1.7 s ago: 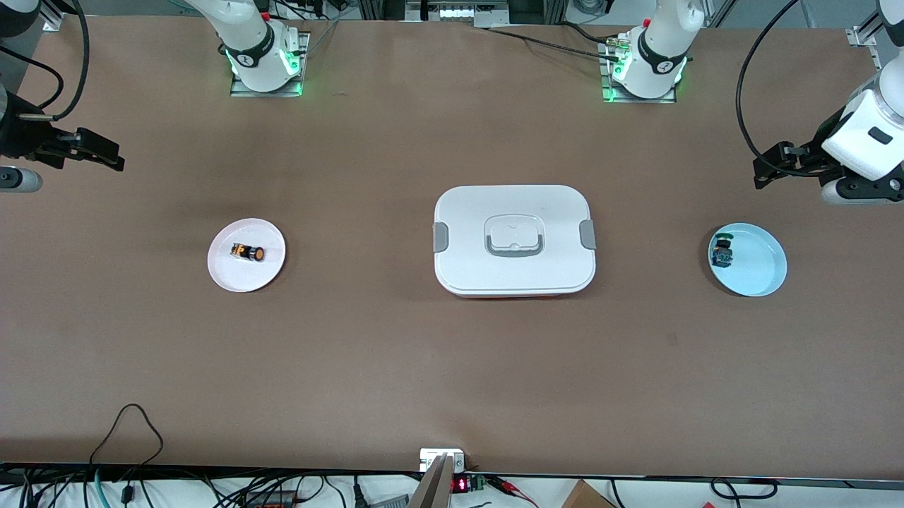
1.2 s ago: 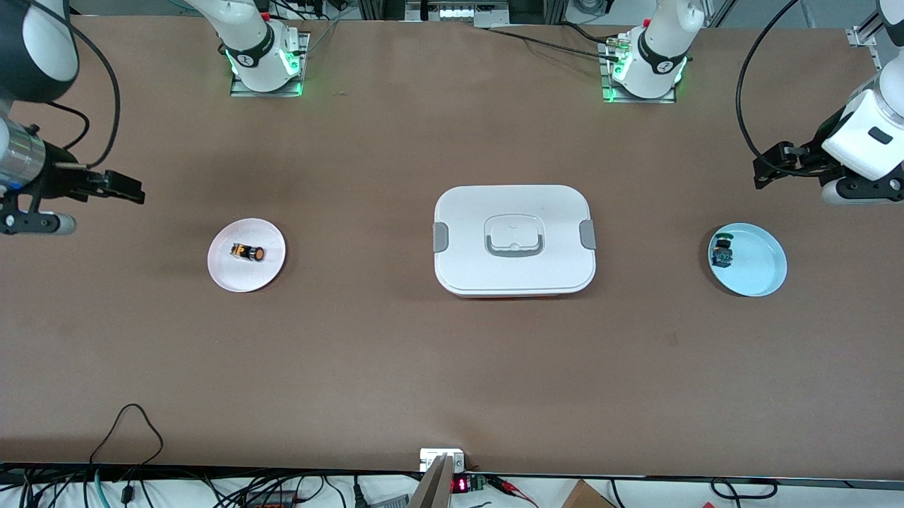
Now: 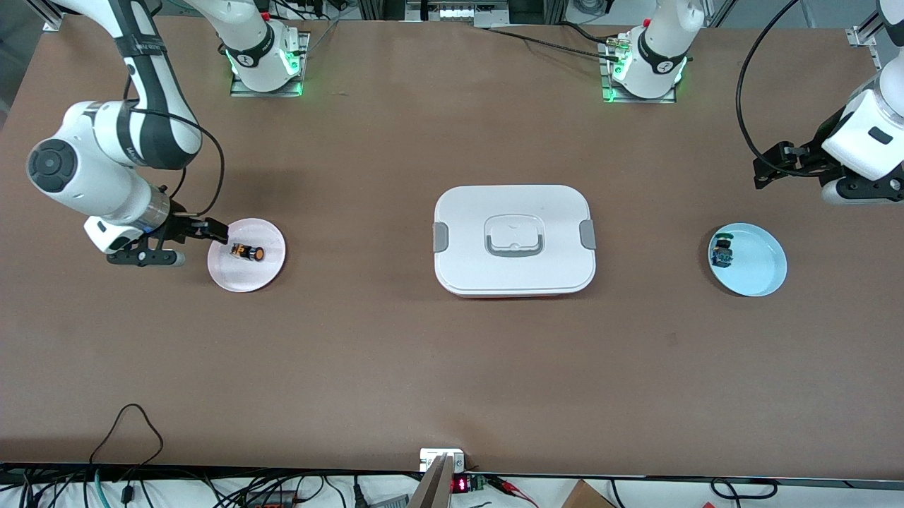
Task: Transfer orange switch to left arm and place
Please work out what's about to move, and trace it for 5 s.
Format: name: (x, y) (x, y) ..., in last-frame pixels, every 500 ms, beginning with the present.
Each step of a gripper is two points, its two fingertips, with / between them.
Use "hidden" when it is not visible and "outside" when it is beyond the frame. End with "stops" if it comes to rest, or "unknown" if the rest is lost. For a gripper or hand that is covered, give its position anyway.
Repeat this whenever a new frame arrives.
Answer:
robot's right gripper: (184, 239)/(223, 240) (204, 239)/(239, 242) (215, 247)/(249, 250) (220, 247)/(253, 251) (223, 247)/(256, 251) (227, 247)/(259, 252) (228, 249)/(259, 254) (228, 250)/(260, 256) (229, 251)/(260, 256) (237, 252)/(260, 256) (240, 255)/(265, 258)

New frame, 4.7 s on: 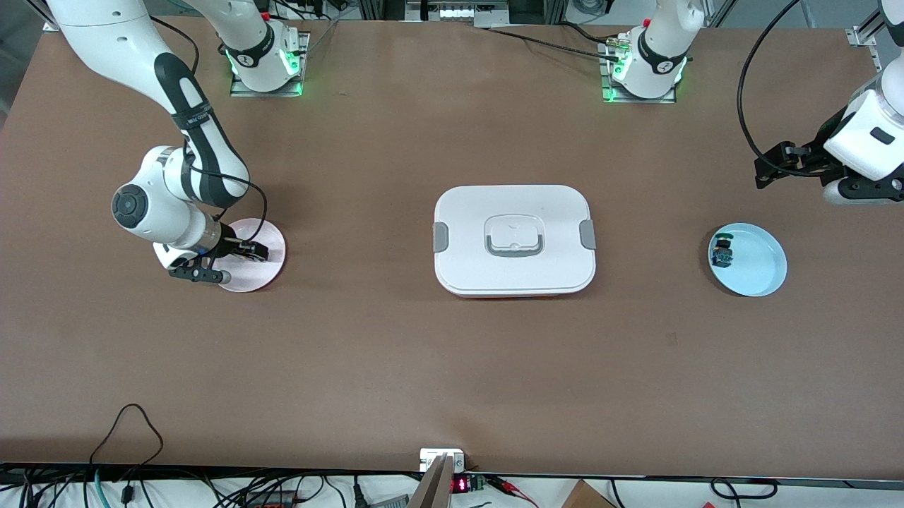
orange and black switch: (251, 251) (249, 252) (235, 248) (255, 238) (289, 223) (341, 202) (400, 185) (435, 194) (453, 194) (462, 189) (463, 188)
robot's left gripper: (759, 183)/(818, 182) (758, 180)/(817, 178) (738, 173)/(793, 173) (693, 156)/(739, 160) (632, 139)/(663, 148) (587, 153)/(591, 163) (568, 181)/(555, 190) (479, 179)/(468, 191) (473, 200)/(467, 210) (461, 194)/(457, 204) (450, 184)/(448, 193)
robot's right gripper: (239, 253)/(263, 256) (238, 255)/(263, 257) (218, 253)/(246, 252) (220, 259)/(252, 248) (272, 242)/(302, 217) (337, 226)/(351, 186) (406, 206)/(409, 162) (447, 216)/(445, 172) (464, 214)/(462, 169) (472, 209)/(470, 165) (472, 209)/(470, 165)

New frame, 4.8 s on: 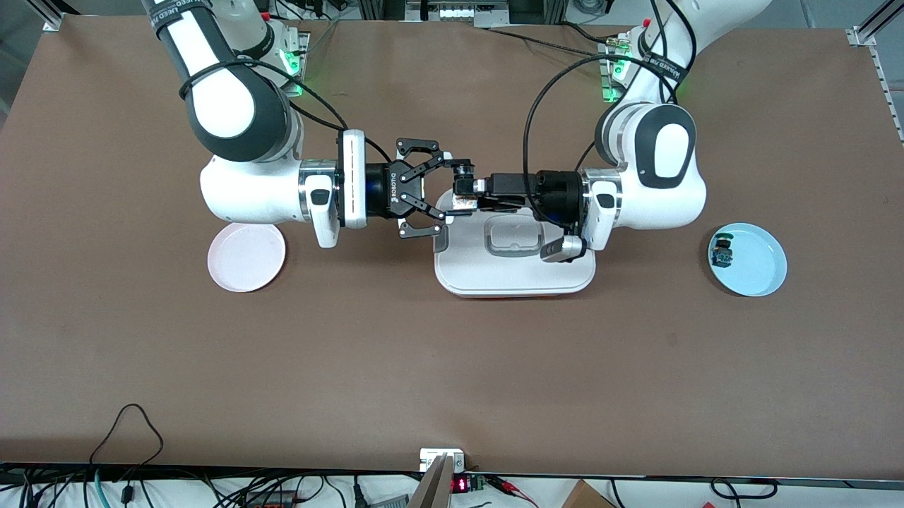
orange and black switch: (463, 188) (464, 188) (467, 188) (495, 197) (552, 212) (630, 220) hidden hidden hidden (757, 255) (756, 256)
robot's left gripper: (457, 188)/(453, 199) (448, 187)/(447, 192) (451, 188)/(449, 194) (477, 197)/(478, 204) (539, 211)/(545, 221) (620, 217)/(631, 227) (696, 221)/(707, 234) (774, 232)/(780, 247) (763, 249)/(766, 262) (746, 248)/(749, 261) (751, 251)/(754, 265)
robot's right gripper: (472, 209)/(470, 165) (473, 209)/(471, 164) (471, 213)/(469, 157) (462, 221)/(461, 163) (400, 250)/(403, 192) (317, 270)/(323, 216) (295, 256)/(307, 209) (265, 245)/(294, 220) (197, 230)/(241, 221) (107, 219)/(158, 219) (65, 194)/(124, 196)

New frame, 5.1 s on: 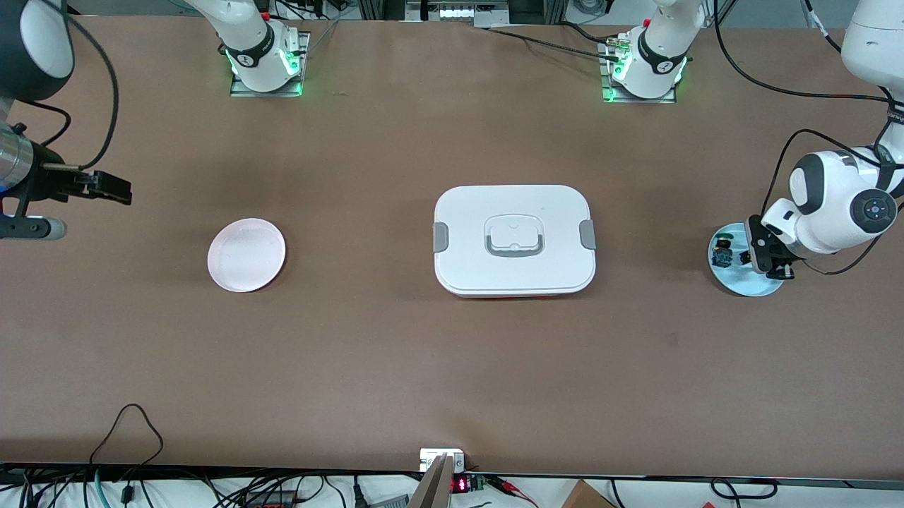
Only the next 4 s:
robot's left gripper: (754, 248)/(759, 268) (766, 236)/(773, 273) (799, 215)/(812, 256) (749, 185)/(783, 215) (731, 190)/(782, 205) (752, 193)/(808, 201) (759, 179)/(815, 180) stops

